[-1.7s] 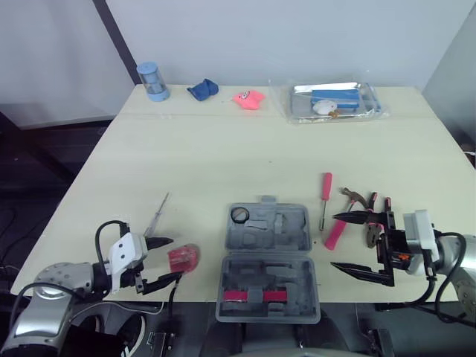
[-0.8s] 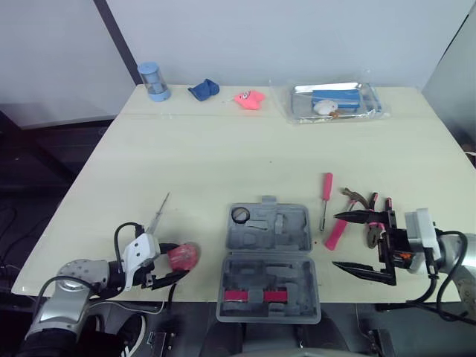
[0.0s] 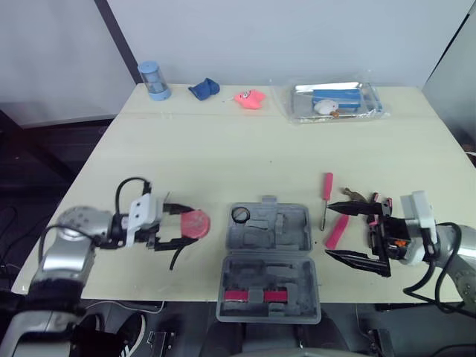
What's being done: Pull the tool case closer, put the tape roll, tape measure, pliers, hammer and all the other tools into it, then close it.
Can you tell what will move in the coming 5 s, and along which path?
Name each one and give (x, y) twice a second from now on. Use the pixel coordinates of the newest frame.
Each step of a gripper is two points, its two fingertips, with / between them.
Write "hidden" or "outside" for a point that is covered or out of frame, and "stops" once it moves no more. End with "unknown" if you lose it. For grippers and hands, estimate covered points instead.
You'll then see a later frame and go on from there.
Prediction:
pink tape measure: (195, 224) (264, 211) (295, 212) (299, 216) (340, 254) (343, 267) (344, 268) (344, 267) (344, 267) (344, 268) (342, 233)
left gripper: (196, 210)/(199, 239) (268, 197)/(265, 228) (299, 197)/(295, 229) (305, 196)/(300, 235) (266, 208)/(253, 251) (253, 230)/(237, 279) (245, 228)/(229, 278) (237, 223)/(222, 274) (232, 223)/(217, 275) (232, 223)/(217, 275) (228, 210)/(224, 257)
right gripper: (326, 206)/(324, 251) (312, 211)/(301, 235) (299, 214)/(294, 221) (298, 218)/(295, 221) (340, 256)/(336, 259) (343, 269)/(339, 272) (373, 266)/(358, 280) (353, 245)/(350, 281) (342, 251)/(341, 286) (343, 255)/(341, 284) (340, 217)/(341, 249)

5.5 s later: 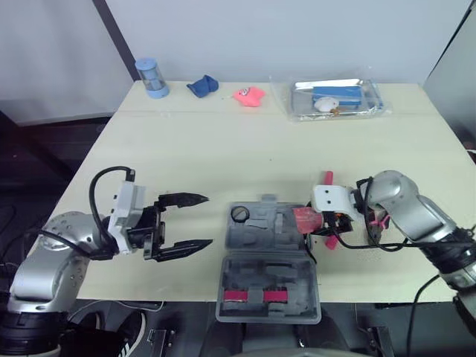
pink tape measure: (309, 219) (302, 217) (296, 220) (293, 218) (292, 216) (292, 216) (290, 216) (289, 215) (289, 217) stops
left gripper: (209, 199)/(213, 240) (200, 201)/(203, 241) (198, 202)/(201, 241) (201, 202)/(203, 242) (206, 205)/(208, 246) (205, 206)/(207, 247) (204, 202)/(207, 242) (202, 204)/(205, 244) (196, 207)/(202, 244) (150, 207)/(170, 228) (99, 231)/(126, 241)
right gripper: (306, 208)/(306, 233) (300, 208)/(300, 231) (294, 211)/(293, 234) (292, 208)/(291, 232) (297, 203)/(297, 227) (293, 195)/(289, 215) (292, 207)/(286, 225) (287, 203)/(284, 221) (289, 206)/(285, 224) (343, 190)/(331, 207) (438, 236)/(412, 248)

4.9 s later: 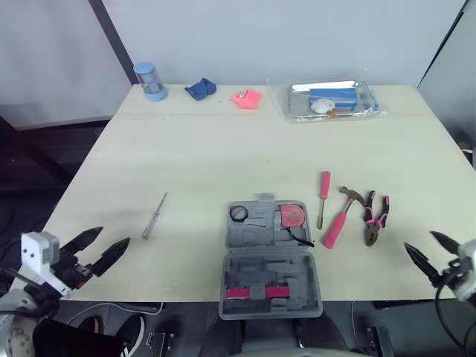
pink and black pliers: (377, 221) (377, 221) (377, 221) (377, 221) (378, 220) (382, 218) (381, 217) (379, 217) (380, 216) (372, 216) (334, 224)
left gripper: (103, 227)/(130, 237) (82, 250)/(112, 255) (134, 216)/(156, 236) (188, 204)/(195, 238) (231, 194)/(227, 240) (235, 196)/(228, 242) (237, 194)/(231, 242) (239, 196)/(234, 242) (239, 196)/(234, 244) (236, 197)/(230, 245) (221, 201)/(215, 248)
right gripper: (430, 231)/(405, 242) (472, 257)/(441, 268) (434, 234)/(400, 239) (408, 232)/(378, 233) (387, 231)/(363, 229) (388, 232)/(375, 230) (386, 231)/(375, 230) (389, 230)/(367, 225) (387, 230)/(372, 227) (379, 231)/(369, 229) (345, 231)/(339, 233)

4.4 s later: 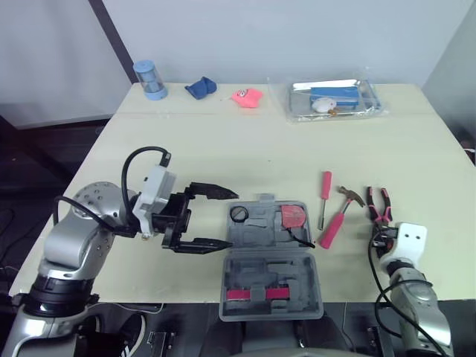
pink and black pliers: (380, 215) (341, 222) (302, 229) (269, 237) (263, 233) (258, 233) stops
left gripper: (239, 196)/(234, 245) (224, 201)/(218, 247) (209, 205)/(203, 249) (193, 208)/(187, 251) (185, 205)/(181, 245) (185, 203)/(180, 244) (184, 204)/(180, 244) (186, 205)/(182, 246) (187, 206)/(184, 247) (189, 208)/(185, 248) (172, 202)/(178, 236)
right gripper: (385, 231)/(376, 228) (352, 231)/(345, 232) (318, 231)/(315, 236) (286, 232)/(286, 241) (279, 228)/(278, 237) (273, 228)/(272, 237) (271, 229)/(270, 241) (265, 227)/(268, 238) (260, 226)/(265, 235) (260, 228)/(263, 236) (298, 213)/(299, 218)

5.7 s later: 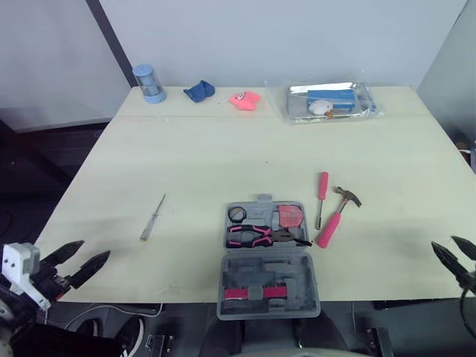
pink tape measure: (289, 216) (289, 216) (292, 217) (292, 217) (292, 217) (292, 217) (290, 216) (289, 212) (289, 204) (290, 196) (291, 194)
pink and black pliers: (258, 237) (258, 237) (260, 237) (260, 237) (260, 237) (260, 237) (259, 237) (258, 233) (259, 225) (260, 215) (261, 213)
grey tool case: (267, 263) (267, 263) (269, 263) (269, 263) (269, 263) (269, 263) (268, 263) (267, 259) (267, 248) (268, 235) (269, 233)
left gripper: (84, 240)/(111, 251) (97, 244)/(122, 258) (181, 241)/(184, 250) (199, 254)/(200, 257) (207, 251)/(208, 254) (217, 253)/(217, 256) (225, 253)/(226, 256) (229, 249)/(229, 251) (231, 239)/(231, 242) (232, 228)/(232, 231) (234, 226)/(234, 228)
right gripper: (451, 236)/(431, 242) (452, 240)/(422, 251) (345, 228)/(340, 239) (319, 252)/(318, 255) (309, 251)/(308, 254) (304, 250)/(303, 252) (303, 249)/(302, 251) (302, 245)/(302, 247) (301, 237)/(301, 239) (301, 227)/(300, 229) (302, 225)/(301, 227)

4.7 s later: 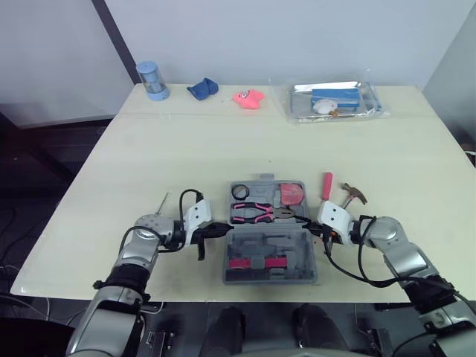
left gripper: (234, 226)/(234, 228) (234, 226)/(234, 228) (234, 226)/(234, 228) (233, 226)/(233, 228) (233, 225)/(233, 228) (205, 217)/(205, 220) (169, 208)/(170, 210) (88, 249)/(119, 255) (104, 238)/(135, 241) (130, 216)/(159, 220) (142, 212)/(170, 216)
right gripper: (302, 225)/(301, 228) (302, 225)/(301, 227) (301, 225)/(300, 227) (301, 225)/(300, 227) (303, 225)/(303, 227) (331, 219)/(330, 221) (364, 211)/(362, 213) (449, 251)/(416, 262) (423, 241)/(400, 262) (364, 211)/(354, 250) (342, 205)/(336, 247)

